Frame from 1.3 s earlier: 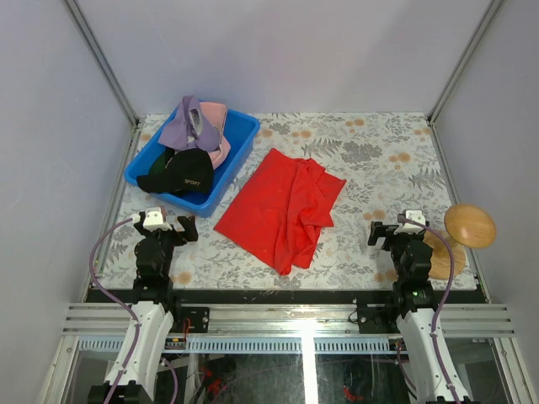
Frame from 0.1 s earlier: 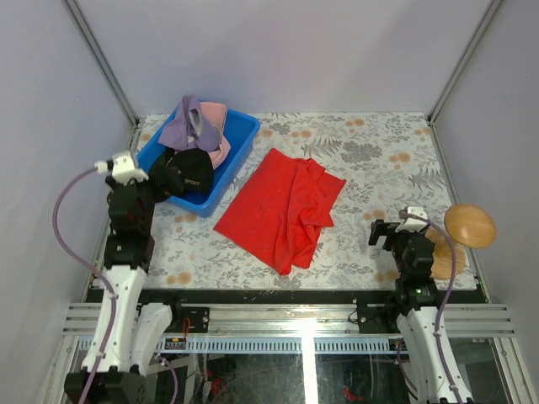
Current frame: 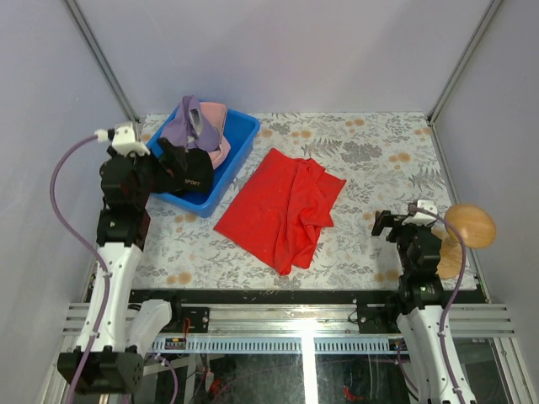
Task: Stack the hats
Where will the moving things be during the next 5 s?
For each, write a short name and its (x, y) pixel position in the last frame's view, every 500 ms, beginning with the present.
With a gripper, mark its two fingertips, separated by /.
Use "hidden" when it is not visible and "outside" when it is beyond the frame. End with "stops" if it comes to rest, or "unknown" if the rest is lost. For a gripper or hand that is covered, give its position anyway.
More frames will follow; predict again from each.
red cloth: (282, 210) (282, 210) (282, 210) (285, 207) (299, 191) (313, 175) (346, 156) (363, 151) (365, 151) (365, 151) (371, 152)
robot's left gripper: (151, 152)/(183, 147) (155, 125)/(185, 117) (151, 142)/(178, 129) (156, 144)/(182, 130) (150, 141)/(177, 127) (153, 144)/(180, 130) (157, 148)/(184, 134) (160, 147)/(187, 135) (170, 155)/(196, 145) (172, 156)/(199, 147) (175, 159)/(202, 151)
robot's right gripper: (377, 212)/(407, 214) (378, 186)/(403, 196) (318, 190)/(338, 194) (256, 211)/(276, 209) (251, 224)/(272, 223) (287, 183)/(306, 189) (338, 144)/(356, 155) (361, 139)/(378, 152) (354, 137)/(372, 149) (332, 125)/(346, 137) (337, 119)/(350, 132)

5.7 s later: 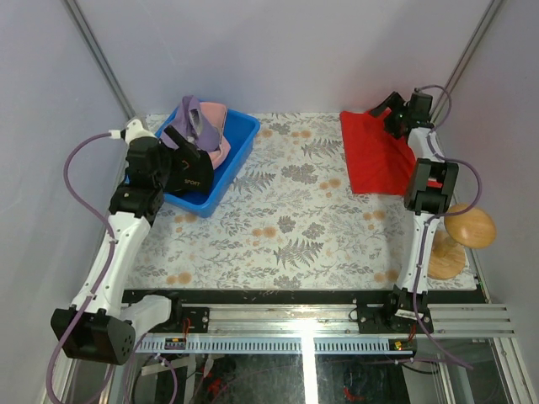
wooden hat stand: (456, 241) (454, 241) (451, 241) (451, 241) (451, 241) (451, 241) (451, 241) (445, 239) (435, 236) (413, 228) (378, 220)
robot's left gripper: (170, 163)/(195, 146) (185, 149)/(210, 135) (181, 157)/(202, 143) (184, 174)/(206, 160) (191, 191)/(212, 179) (191, 197)/(213, 185) (192, 197)/(214, 184) (191, 204)/(213, 192) (192, 208)/(214, 195) (193, 211)/(215, 198) (194, 212)/(215, 198)
robot's right gripper: (370, 113)/(384, 127) (387, 53)/(384, 60) (392, 83)/(385, 94) (403, 142)/(422, 163) (459, 191)/(483, 220) (479, 207)/(501, 238) (486, 218)/(502, 251) (488, 213)/(494, 246) (466, 207)/(467, 240) (445, 199)/(445, 229) (404, 188)/(403, 217)

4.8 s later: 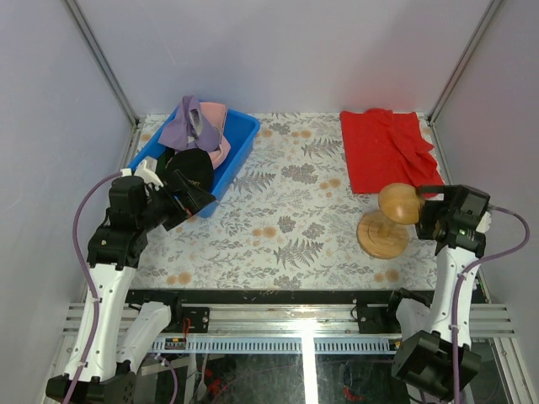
wooden hat stand: (391, 221) (351, 218) (332, 220) (329, 221) (329, 221) (329, 221) (326, 217) (315, 199) (313, 195) stops
robot's left gripper: (194, 211)/(216, 198) (194, 213)/(215, 199) (192, 220)/(213, 207) (188, 224)/(211, 212) (192, 215)/(215, 202) (192, 213)/(215, 200) (191, 213)/(214, 200) (181, 225)/(205, 207) (183, 214)/(208, 197) (162, 200)/(183, 183) (161, 173)/(185, 161)
robot's right gripper: (417, 191)/(416, 221) (372, 183)/(374, 213) (355, 189)/(361, 218) (380, 210)/(388, 238) (362, 244)/(372, 272) (337, 250)/(349, 276) (326, 232)/(336, 256) (310, 213)/(323, 235) (314, 208)/(330, 227) (321, 207)/(338, 224) (322, 205)/(340, 221)

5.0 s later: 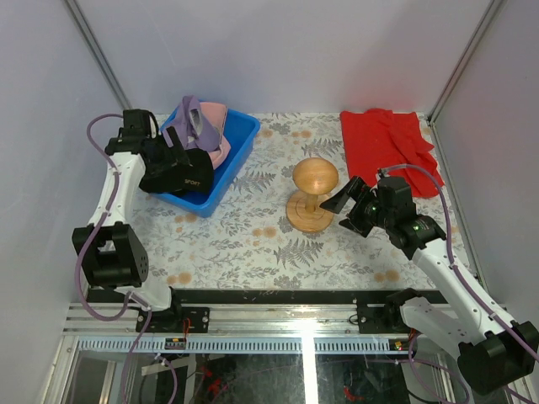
black cap with gold letter: (179, 173) (188, 171) (188, 171) (189, 145) (210, 130) (233, 127) (237, 124) (233, 125) (258, 128) (285, 111) (293, 82)
purple cap: (190, 127) (193, 124) (196, 119) stops
robot's left gripper: (162, 173)/(186, 162) (171, 172)/(196, 165) (185, 171)/(192, 170) (186, 150)/(186, 150) (204, 137)/(204, 137) (228, 135)/(229, 134) (231, 134)/(231, 133) (231, 132)/(231, 132) (221, 133)/(228, 118) (213, 142)/(222, 129) (219, 150)/(222, 135)
robot's right gripper: (322, 205)/(340, 221) (322, 205)/(340, 221) (321, 206)/(340, 221) (320, 193)/(339, 205) (314, 180)/(331, 181) (241, 198)/(264, 183) (238, 171)/(266, 157) (239, 149)/(239, 149) (264, 149)/(264, 149) (277, 132)/(277, 132) (291, 100)/(291, 100)

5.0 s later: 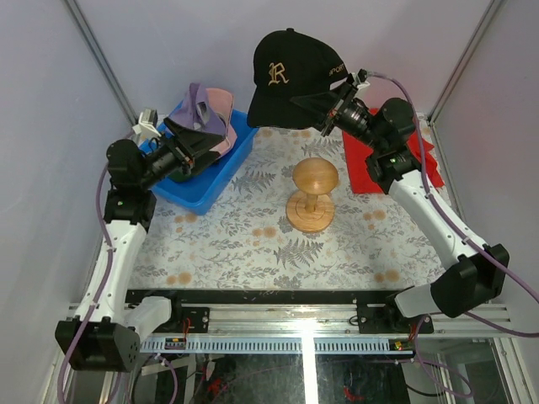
black cap with gold letter: (294, 80) (291, 87) (287, 92) (278, 94) (254, 87) (247, 89) (242, 92) (240, 98) (235, 100) (231, 102) (239, 109)
robot's left gripper: (221, 151)/(223, 135) (246, 127)/(243, 110) (259, 121)/(257, 103) (258, 100)/(258, 100) (241, 91)/(241, 90) (237, 96)/(238, 95) (233, 96)/(233, 96) (233, 103)/(233, 103) (232, 107)/(232, 107) (226, 112)/(227, 112) (239, 124)/(239, 123)
robot's right gripper: (291, 99)/(291, 99) (290, 106)/(290, 106) (285, 108)/(285, 108) (291, 118)/(290, 120) (305, 126)/(302, 139) (272, 158)/(269, 172) (267, 151)/(263, 165) (260, 146)/(255, 159) (256, 137)/(251, 149) (258, 134)/(256, 141) (276, 127)/(274, 133)

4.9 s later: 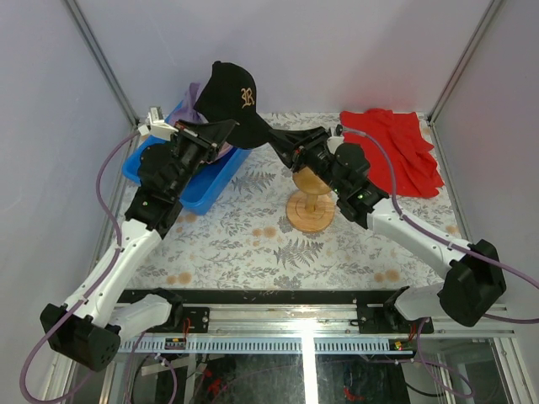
wooden hat stand: (312, 194) (312, 194) (312, 194) (312, 194) (312, 194) (310, 195) (298, 195) (291, 195) stops
black cap with gold letter: (232, 105) (256, 118) (279, 131) (295, 148) (307, 167) (314, 172) (309, 185) (304, 192) (305, 194) (302, 194) (296, 193)
robot's left gripper: (234, 122)/(234, 121) (248, 129)/(248, 129) (242, 130)/(250, 120) (229, 139)/(237, 127) (231, 147)/(238, 135) (233, 149)/(241, 138) (232, 152)/(240, 141) (231, 156)/(240, 145) (232, 159)/(241, 149) (235, 169)/(244, 160) (234, 164)/(244, 154)
robot's right gripper: (272, 129)/(271, 135) (282, 123)/(282, 123) (329, 118)/(329, 118) (332, 159)/(332, 159) (344, 180)/(344, 180) (351, 187)/(351, 187) (345, 201)/(345, 201) (346, 203)/(346, 203) (349, 201)/(349, 201) (350, 206)/(353, 210) (355, 205)/(361, 212)

